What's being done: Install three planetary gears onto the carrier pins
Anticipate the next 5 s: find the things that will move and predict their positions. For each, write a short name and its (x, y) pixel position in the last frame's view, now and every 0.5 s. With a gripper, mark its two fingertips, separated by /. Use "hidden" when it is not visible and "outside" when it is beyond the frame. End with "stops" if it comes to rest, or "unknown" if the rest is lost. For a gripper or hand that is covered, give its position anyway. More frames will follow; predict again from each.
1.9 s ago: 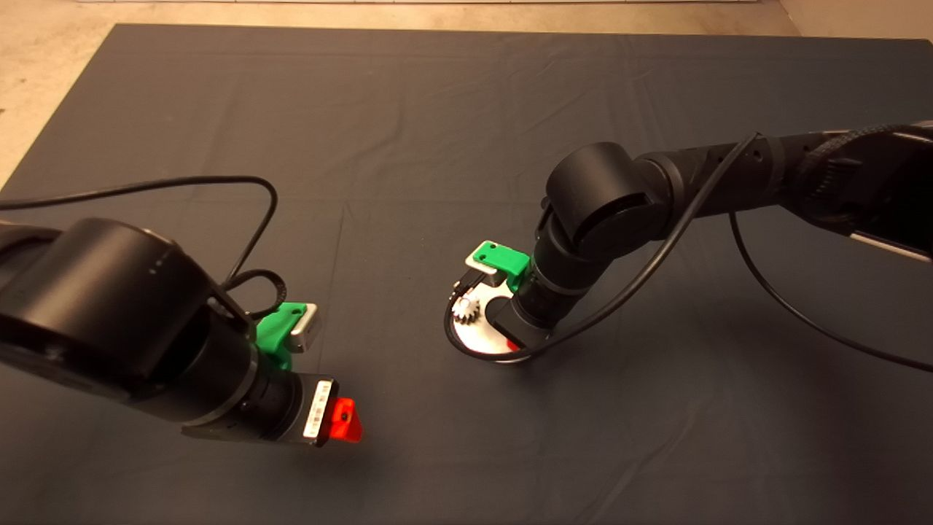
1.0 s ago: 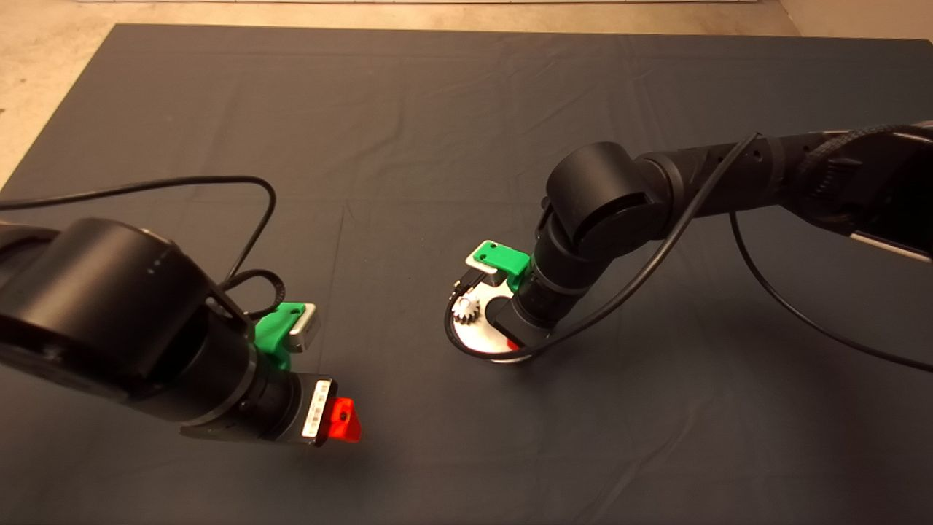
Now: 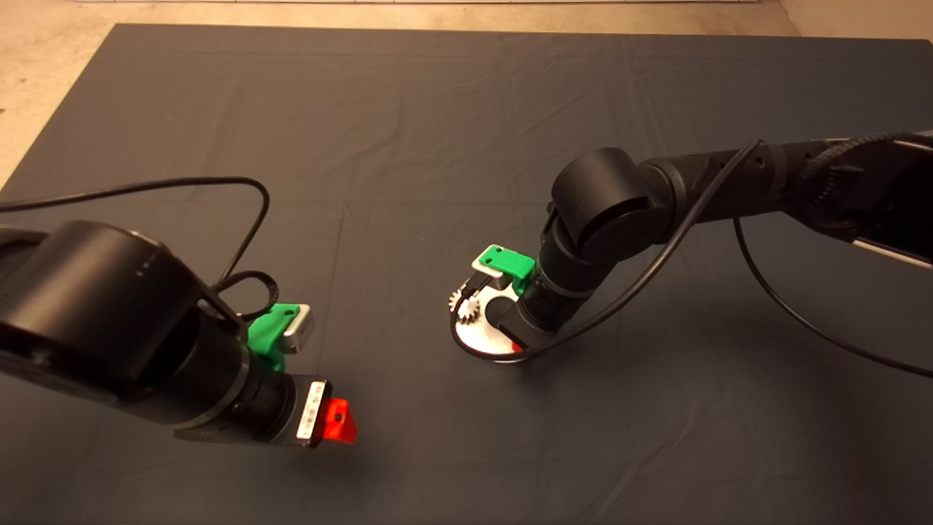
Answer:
robot's left gripper: (254, 436)/(344, 436) (252, 436)/(343, 436) (252, 436)/(343, 436) (252, 437)/(343, 438) (252, 437)/(343, 438) (251, 441)/(342, 444) (243, 447)/(335, 449) (241, 450)/(334, 452) stops

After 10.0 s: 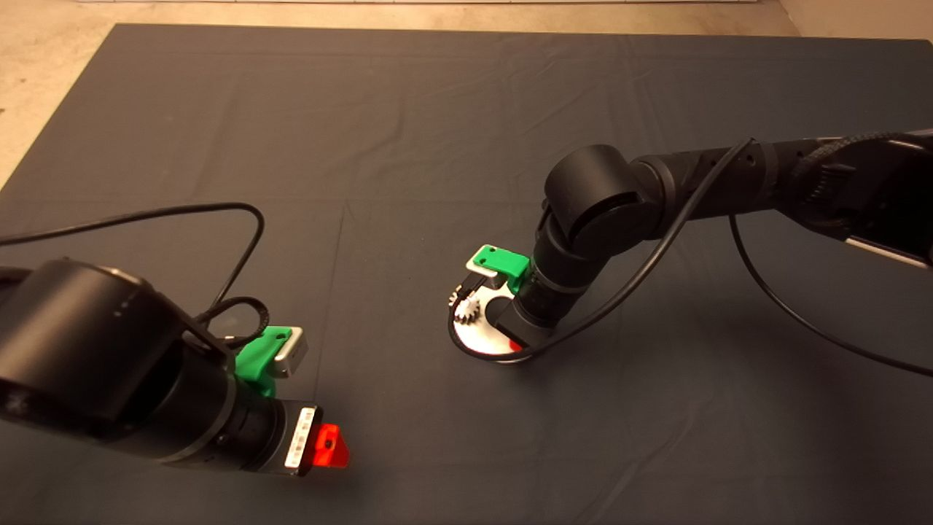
robot's left gripper: (246, 459)/(337, 461) (245, 465)/(336, 469) (241, 483)/(334, 492) (241, 488)/(333, 496) (241, 489)/(334, 498) (241, 493)/(334, 502) (241, 496)/(334, 505) (241, 496)/(334, 505) (242, 497)/(334, 505) (244, 504)/(336, 512) (241, 520)/(338, 514)
robot's right gripper: (516, 344)/(530, 326) (517, 349)/(531, 331) (516, 345)/(529, 327) (514, 345)/(527, 327) (507, 349)/(519, 330) (507, 350)/(518, 330) (506, 349)/(519, 327) (512, 346)/(529, 318) (519, 323)/(539, 288) (533, 303)/(565, 267) (538, 264)/(586, 242)

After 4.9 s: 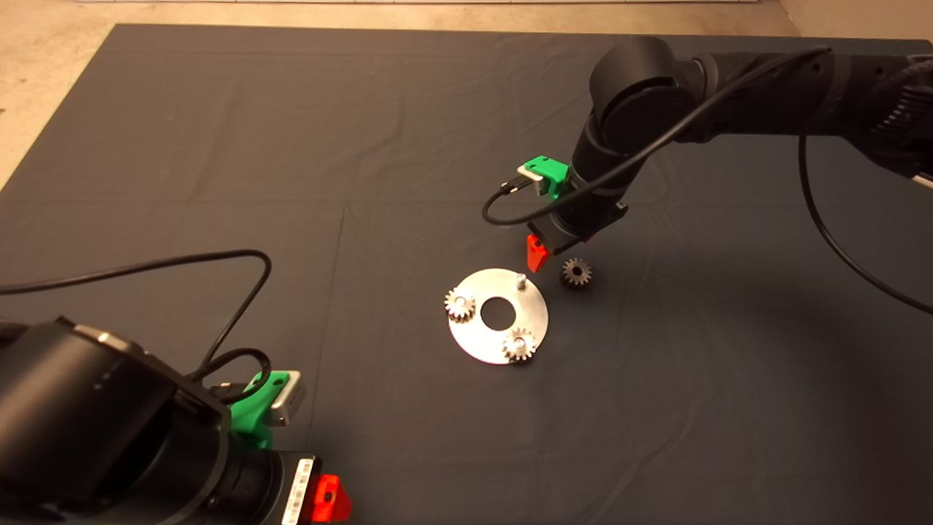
robot's left gripper: (243, 513)/(338, 512) outside/(339, 522) outside/(339, 522) outside/(340, 522) outside/(339, 523) outside/(340, 523) outside outside outside stops
robot's right gripper: (536, 267)/(580, 242) (538, 258)/(590, 241) (538, 257)/(592, 244) (542, 256)/(599, 250) (557, 266)/(616, 263) (558, 287)/(617, 283) (563, 288)/(620, 285) (564, 282)/(620, 278) (545, 284)/(599, 277) (545, 284)/(592, 278) (547, 284)/(591, 277)

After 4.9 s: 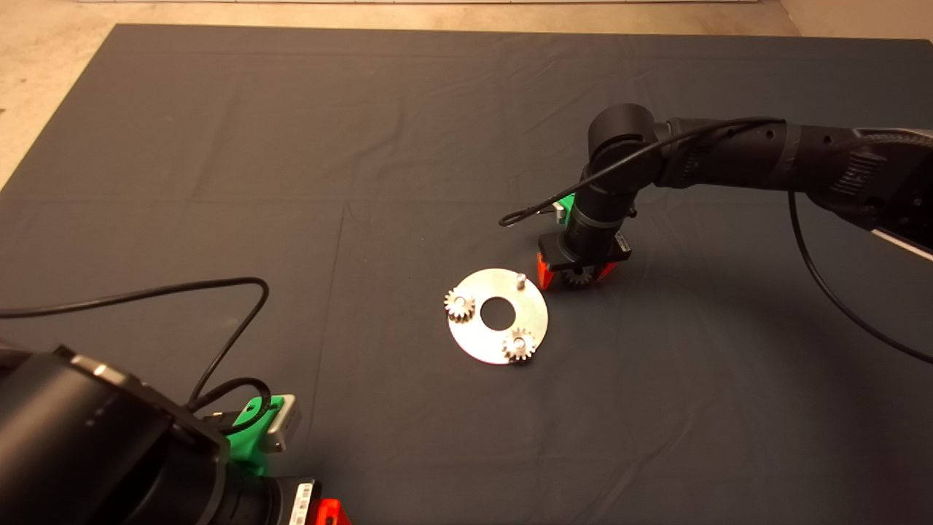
robot's right gripper: (546, 284)/(592, 278) (554, 279)/(593, 273) (562, 271)/(595, 266) (563, 271)/(595, 266) (561, 272)/(593, 268) (563, 275)/(590, 272) (567, 275)/(594, 273) (568, 282)/(593, 279) (568, 286)/(591, 282) (569, 286)/(591, 283) (562, 272)/(585, 268)

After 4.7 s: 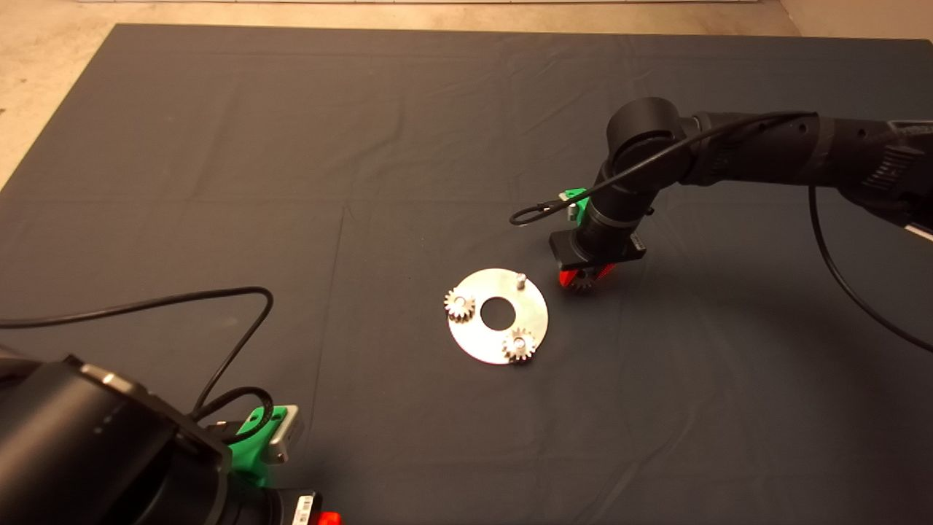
small metal gear: (582, 277) (563, 271) (544, 266) (528, 261) (524, 262) (523, 262) (519, 265) stops
robot's right gripper: (567, 282)/(590, 278) (549, 272)/(572, 268) (528, 266)/(550, 262) (516, 262)/(539, 258) (513, 263)/(536, 259) (511, 264)/(534, 259) (506, 268)/(529, 263) stops

